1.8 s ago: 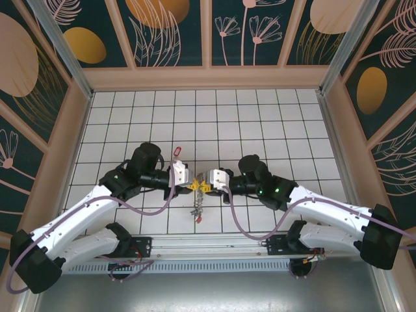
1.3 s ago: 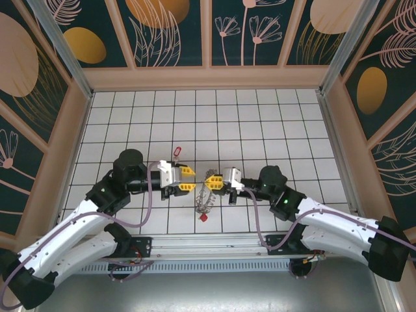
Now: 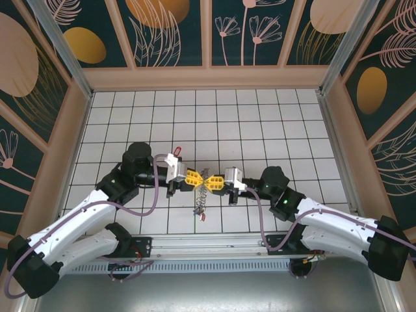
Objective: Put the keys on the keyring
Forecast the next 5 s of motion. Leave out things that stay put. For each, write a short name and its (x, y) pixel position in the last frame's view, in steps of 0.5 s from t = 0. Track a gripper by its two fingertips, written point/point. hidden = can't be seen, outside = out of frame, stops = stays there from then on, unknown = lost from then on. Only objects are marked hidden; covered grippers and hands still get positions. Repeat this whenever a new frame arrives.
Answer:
metal keyring disc with tagged keys: (202, 192) (200, 187) (194, 181) (173, 165) (153, 149) (135, 145) (135, 144) (136, 143) (153, 152) (181, 168) (187, 170)
key with red tag: (176, 156) (176, 156) (176, 156) (176, 156) (176, 156) (176, 156) hidden hidden hidden (205, 160) (202, 168)
robot's left gripper: (203, 181)/(203, 183) (203, 183)/(203, 184) (188, 169)/(188, 170) (167, 154)/(168, 154) (141, 136)/(142, 136) (124, 130)/(124, 131) (121, 127)/(122, 127) (122, 127)/(122, 127) (138, 131)/(138, 131) (172, 153)/(172, 154) (189, 165)/(189, 165)
robot's right gripper: (205, 184)/(205, 183) (205, 185)/(205, 184) (209, 181)/(213, 167) (207, 136)/(217, 133) (185, 150)/(192, 149) (167, 154)/(173, 153) (173, 155)/(178, 154) (177, 155)/(177, 155) (188, 157)/(188, 157) (206, 157)/(206, 157) (201, 168)/(202, 168)

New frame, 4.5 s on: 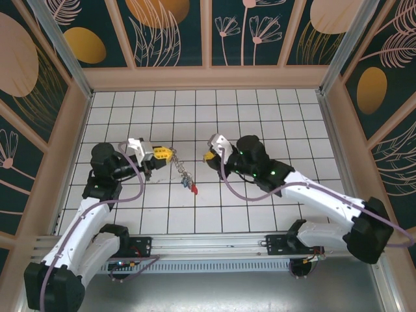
metal keyring disc with tagged keys: (181, 168) (187, 170) (191, 171) (190, 172) (189, 173) (190, 172) (190, 172) (195, 171) (198, 178) (202, 184) (203, 187)
key with red tag: (205, 160) (202, 168) (196, 172) (195, 169) (193, 167) (193, 167) (194, 165) (196, 162) hidden hidden hidden
robot's left gripper: (172, 153)/(172, 153) (189, 165)/(189, 165) (190, 165)/(191, 166) (190, 163)/(190, 164) (189, 163)/(189, 163) (188, 162)/(189, 163) (189, 161)/(189, 162) (191, 160)/(191, 160) (193, 159)/(193, 159) (175, 145)/(189, 154) (161, 154)/(183, 157)
robot's right gripper: (205, 157)/(205, 157) (202, 168)/(202, 168) (195, 168)/(195, 168) (193, 165)/(193, 165) (193, 162)/(193, 162) (195, 161)/(195, 161) (195, 161)/(195, 161) (198, 157)/(198, 157) (212, 150)/(212, 150) (258, 157)/(258, 157) (259, 172)/(259, 172)

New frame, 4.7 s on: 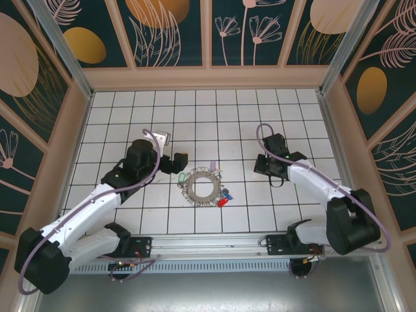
robot's left gripper: (164, 148)/(185, 154) (160, 158)/(182, 159) (154, 163)/(174, 159) (149, 170)/(167, 163) (146, 174)/(164, 166) (146, 174)/(164, 166) (146, 174)/(164, 166) (147, 173)/(164, 165) (150, 172)/(166, 165) (150, 173)/(167, 165) (155, 164)/(168, 159)
robot's right gripper: (261, 167)/(262, 167) (253, 173)/(256, 173) (227, 178)/(233, 170) (206, 200)/(203, 193) (201, 203)/(197, 197) (203, 205)/(198, 198) (203, 205)/(197, 199) (202, 205)/(197, 200) (202, 205)/(198, 203) (199, 204)/(198, 203) (196, 199)/(196, 198)

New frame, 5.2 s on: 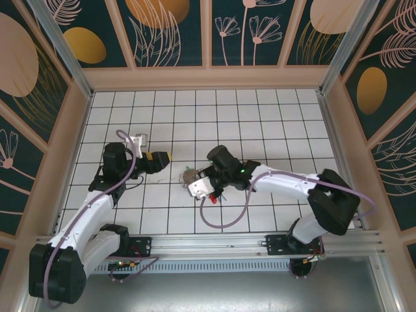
metal keyring disc with tagged keys: (200, 183) (198, 185) (205, 183) (207, 184) (210, 186) (212, 188) (215, 189) (209, 190) (207, 189) stops
robot's left gripper: (160, 155)/(170, 155) (187, 163)/(190, 172) (201, 176)/(201, 186) (198, 169)/(199, 182) (205, 170)/(205, 178) (201, 173)/(201, 185) (205, 178)/(205, 178) (203, 179)/(203, 180) (204, 180)/(204, 181) (204, 179)/(204, 180) (204, 177)/(203, 186)
robot's right gripper: (195, 189)/(195, 189) (201, 174)/(201, 174) (206, 175)/(206, 174) (208, 178)/(208, 178) (209, 180)/(209, 180) (209, 180)/(209, 180) (208, 177)/(208, 177) (209, 179)/(209, 175) (209, 182)/(209, 176) (207, 181)/(207, 178) (207, 179)/(207, 179)

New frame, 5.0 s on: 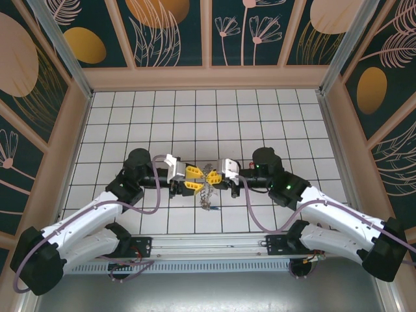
metal keyring disc with tagged keys: (207, 186) (204, 189) (203, 192) (205, 192) (205, 192) (205, 191) (207, 190) (210, 189) (211, 187) (212, 190) (213, 194)
robot's left gripper: (204, 177)/(203, 186) (204, 175)/(204, 183) (205, 180)/(205, 182) (205, 182)/(205, 182) (205, 181)/(205, 181) (204, 179)/(204, 180) (204, 177)/(204, 178) (205, 173)/(205, 184) (206, 178)/(206, 187) (209, 182)/(209, 190) (210, 185)/(210, 185)
robot's right gripper: (207, 180)/(207, 179) (210, 180)/(210, 180) (209, 182)/(209, 182) (212, 183)/(212, 180) (213, 184)/(214, 178) (208, 182)/(209, 177) (206, 179)/(206, 179) (211, 179)/(211, 179) (216, 181)/(216, 181) (215, 184)/(215, 184) (216, 185)/(216, 185)

